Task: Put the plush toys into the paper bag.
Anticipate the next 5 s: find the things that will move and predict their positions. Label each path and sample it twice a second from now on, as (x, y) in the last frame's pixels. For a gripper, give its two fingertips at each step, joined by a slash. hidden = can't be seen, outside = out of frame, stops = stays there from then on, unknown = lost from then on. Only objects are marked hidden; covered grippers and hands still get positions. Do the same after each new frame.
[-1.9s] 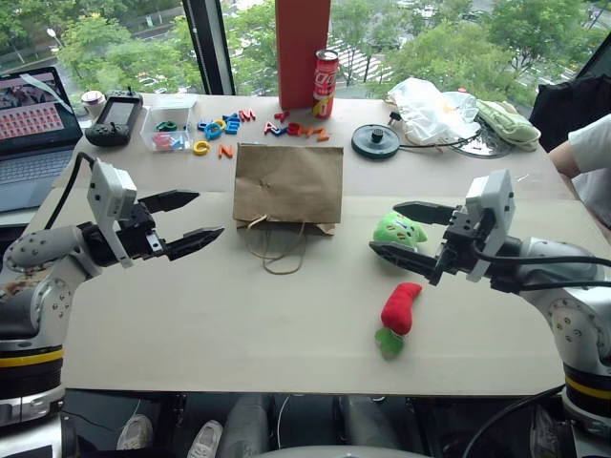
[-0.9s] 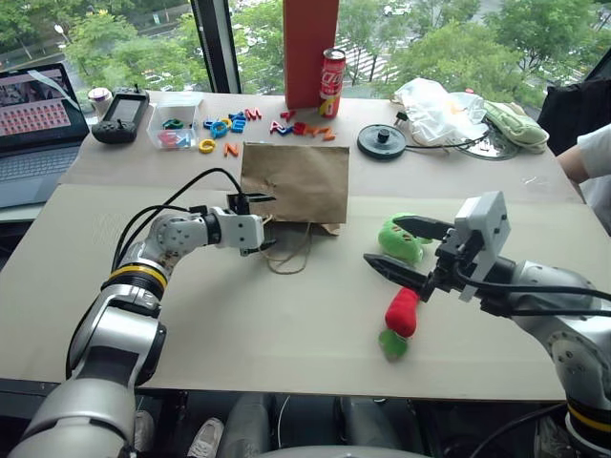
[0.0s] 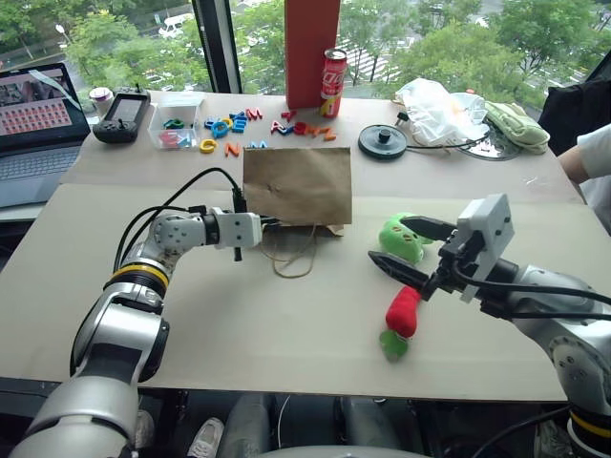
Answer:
green round plush toy: (399, 237) (399, 237) (399, 237) (399, 237) (399, 237) (399, 237) (399, 237) (394, 234) (399, 230) (413, 179) (357, 203)
left gripper: (279, 220)/(279, 223) (273, 197)/(274, 201) (276, 190)/(278, 195) (279, 183)/(281, 188) (280, 160)/(282, 165) (279, 168)/(280, 173) (280, 171)/(281, 175) (279, 172)/(281, 176) (280, 171)/(281, 176) (281, 166)/(283, 170) (282, 164)/(284, 169)
right gripper: (400, 220)/(368, 252) (372, 230)/(344, 261) (347, 234)/(328, 255) (321, 239)/(313, 248) (309, 244)/(305, 251) (326, 232)/(321, 240) (402, 208)/(382, 216) (406, 224)/(380, 238) (401, 227)/(388, 238) (422, 184)/(406, 192) (371, 209)/(353, 219)

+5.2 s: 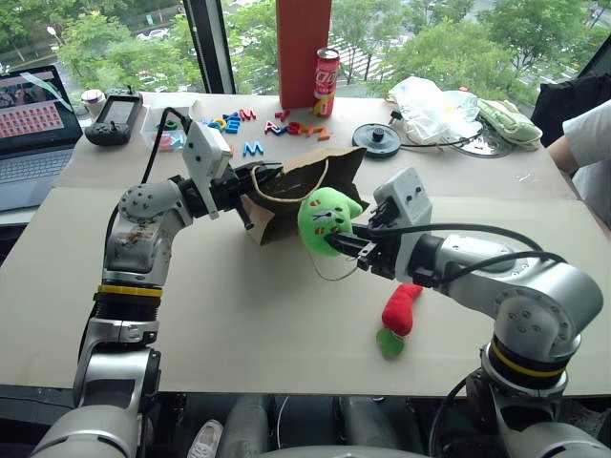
green round plush toy: (327, 220) (320, 226) (328, 193) (328, 183) (305, 187) stops
red chili plush toy: (397, 319) (397, 319) (397, 319) (397, 319) (397, 319) (397, 318) (392, 316) (381, 307) (359, 264) (315, 210) (292, 203)
left gripper: (282, 164)/(284, 169) (284, 166)/(286, 171) (288, 170)/(290, 175) (289, 170)/(291, 175) (289, 170)/(290, 175) (290, 171)/(292, 176) stops
right gripper: (344, 226)/(325, 238) (335, 225)/(317, 239) (340, 191)/(325, 202) (345, 176)/(329, 189) (367, 186)/(345, 209) (436, 271)/(418, 296) (409, 286)/(404, 317) (395, 295)/(393, 309) (378, 257)/(375, 269) (328, 204)/(325, 216) (299, 199)/(296, 213)

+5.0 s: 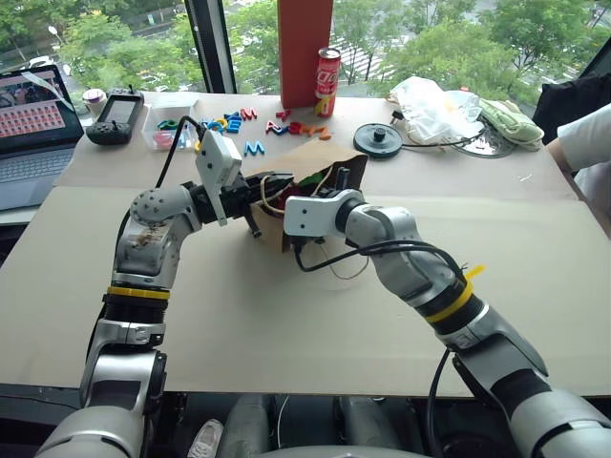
brown paper bag: (307, 195) (307, 195) (305, 196) (305, 196) (305, 196) (305, 200) (315, 208) (318, 208) stops
green round plush toy: (304, 186) (304, 186) (299, 186) (299, 186) (299, 186) hidden hidden (321, 211) (321, 211) (321, 211) hidden
red chili plush toy: (292, 203) (293, 207) (291, 210) (291, 210) (291, 210) hidden hidden (323, 212) (323, 212) (323, 212) hidden
left gripper: (292, 174)/(294, 178) (294, 174)/(296, 178) (293, 173)/(295, 177) (293, 173)/(295, 177) (293, 173)/(295, 177) (288, 148)/(290, 152) (292, 165)/(294, 169) (294, 170)/(305, 178) (275, 178)/(293, 191) (256, 191)/(274, 208) (270, 207)/(291, 232)
right gripper: (299, 199)/(296, 213) (323, 192)/(311, 227) (340, 240)/(320, 261) (330, 253)/(323, 264) (325, 257)/(321, 262) (331, 180)/(328, 184) (331, 192)/(328, 196) (349, 188)/(331, 201) (363, 183)/(336, 210) (355, 205)/(335, 235) (328, 217)/(322, 225)

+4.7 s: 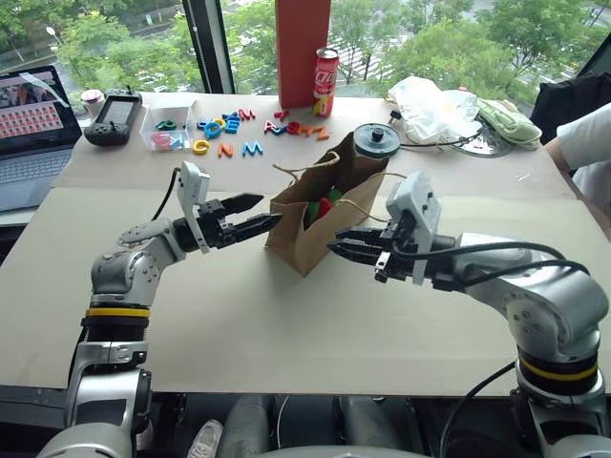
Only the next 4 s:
brown paper bag: (320, 207) (321, 203) (324, 201) (327, 200) (326, 199) (320, 200) (319, 232) (318, 264) (318, 276)
left gripper: (264, 197)/(283, 216) (275, 215)/(296, 243) (284, 209)/(307, 229) (295, 207)/(311, 217) (301, 206)/(307, 209) (295, 203)/(299, 205) (288, 226)/(293, 230) (281, 249)/(286, 254) (277, 258)/(282, 264)
right gripper: (335, 233)/(327, 245) (324, 207)/(320, 211) (318, 207)/(314, 211) (314, 207)/(311, 211) (322, 212)/(320, 215) (354, 217)/(352, 220) (375, 231)/(373, 234) (396, 245)/(394, 248) (403, 251)/(402, 255)

